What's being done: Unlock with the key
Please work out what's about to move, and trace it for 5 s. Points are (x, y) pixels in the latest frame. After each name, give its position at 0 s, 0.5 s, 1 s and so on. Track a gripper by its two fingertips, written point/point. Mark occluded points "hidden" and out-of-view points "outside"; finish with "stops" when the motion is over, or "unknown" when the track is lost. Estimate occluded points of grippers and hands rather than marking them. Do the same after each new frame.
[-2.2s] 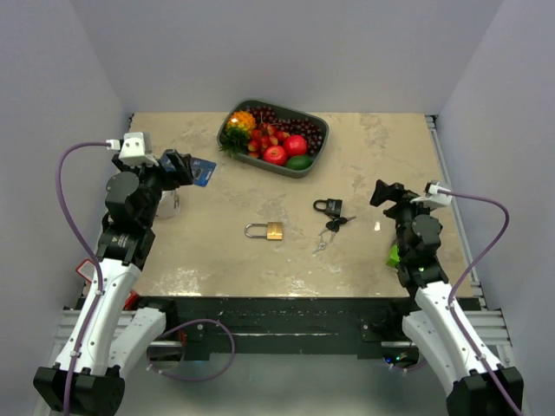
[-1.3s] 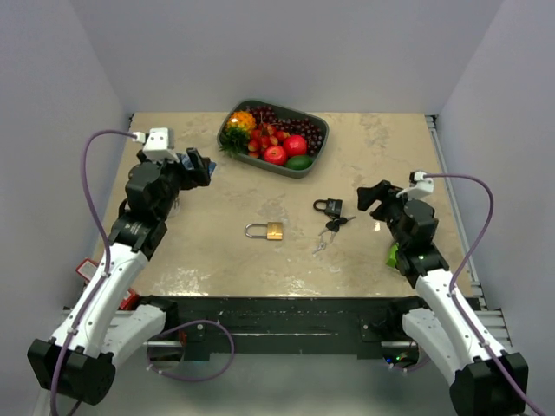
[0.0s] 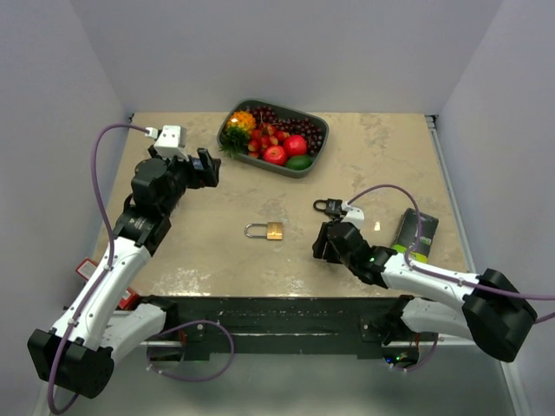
small silver keys on a ring: hidden hidden hidden (320, 246) (320, 249) (321, 248) (325, 242) (326, 229) (314, 226) (306, 224) (305, 226)
robot's left gripper: (188, 157)/(219, 160) (189, 157)/(220, 160) (189, 157)/(220, 160) (190, 157)/(220, 160) (190, 158)/(221, 161) (192, 158)/(222, 161) (195, 158)/(224, 162) (225, 165)/(250, 176) (279, 204)/(293, 218) (297, 224)/(305, 232) (303, 228)/(306, 232)
robot's right gripper: (314, 246)/(331, 248) (317, 244)/(332, 246) (319, 243)/(329, 246) (320, 241)/(329, 243) (325, 241)/(326, 242) (327, 240)/(327, 240) (333, 237)/(333, 237) (331, 221)/(331, 221) (316, 217)/(316, 217) (307, 217)/(307, 217) (306, 218)/(306, 218)

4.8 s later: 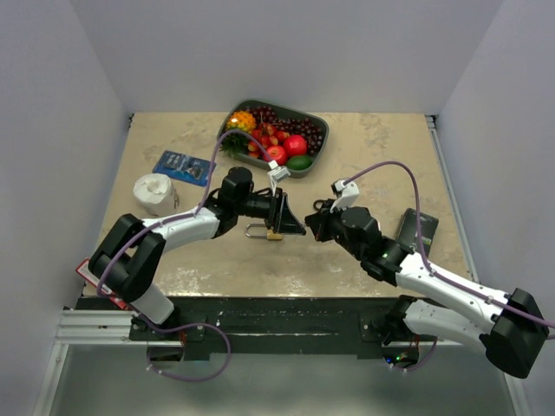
small silver keys on a ring: (306, 225) (304, 227) (302, 228) (295, 238) (290, 243) (290, 245) (290, 249) (291, 247) (292, 250) (292, 250) (295, 243)
robot's left gripper: (302, 227)/(306, 232) (304, 230)/(305, 231) (303, 231)/(303, 231) (291, 236)/(291, 236) (288, 245)/(288, 245) (288, 245)/(288, 245) (288, 245)/(288, 245) (288, 246)/(288, 246) (288, 247)/(288, 247) (288, 248)/(288, 248) (284, 217)/(291, 240)
robot's right gripper: (307, 217)/(307, 217) (306, 218)/(306, 218) (305, 220)/(311, 219) (296, 233)/(313, 219) (290, 247)/(295, 238) (291, 245)/(294, 239) (290, 244)/(293, 239) (290, 241)/(290, 240) (289, 243)/(289, 242) (289, 245)/(289, 245) (294, 236)/(294, 236)

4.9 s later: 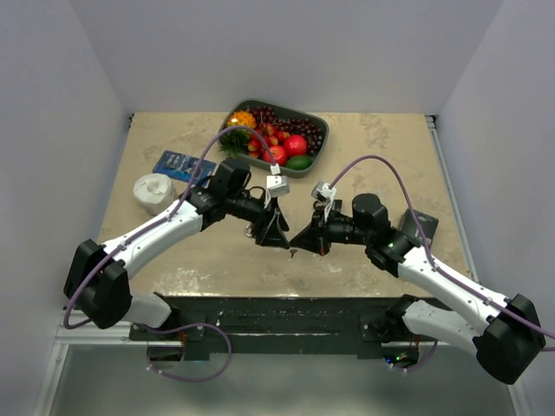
brass padlock: (266, 231) (266, 231) (266, 231) (266, 231) (266, 231) (266, 231) hidden hidden hidden hidden (283, 220)
small silver keys on a ring: (292, 250) (302, 220) (313, 210) (315, 210) (318, 214) (322, 220) (323, 222) (325, 223) (326, 224) (323, 228) (314, 237)
robot's left gripper: (289, 230)/(290, 246) (249, 199)/(273, 210) (247, 242)/(270, 240) (257, 239)/(279, 236) (261, 224)/(285, 223) (255, 221)/(280, 222) (254, 229)/(280, 231) (258, 228)/(285, 232) (260, 229)/(283, 234) (264, 230)/(281, 234) (271, 228)/(287, 228)
robot's right gripper: (291, 242)/(291, 242) (303, 215)/(303, 215) (315, 204)/(315, 204) (318, 205)/(318, 205) (321, 206)/(321, 206) (323, 211)/(323, 211) (325, 212)/(325, 212) (326, 215)/(326, 215) (327, 219)/(327, 219) (328, 218)/(328, 218) (320, 229)/(320, 229)

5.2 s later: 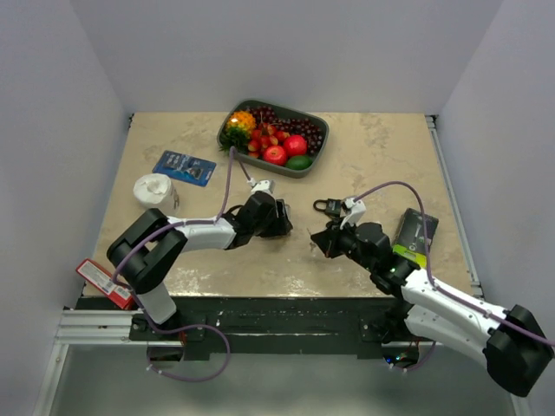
small silver keys on a ring: (311, 240) (297, 245) (293, 245) (290, 244) (289, 244) (288, 244) (287, 243) (287, 243) (288, 243) (288, 243) (290, 247)
robot's right gripper: (313, 236)/(313, 236) (298, 244)/(298, 244) (293, 244)/(293, 244) (291, 244)/(291, 244) (289, 243)/(289, 243) (289, 243)/(289, 243) (288, 241)/(288, 241) (288, 240)/(288, 240) (288, 240)/(288, 240) (289, 240)/(289, 240) (292, 243)/(292, 243)

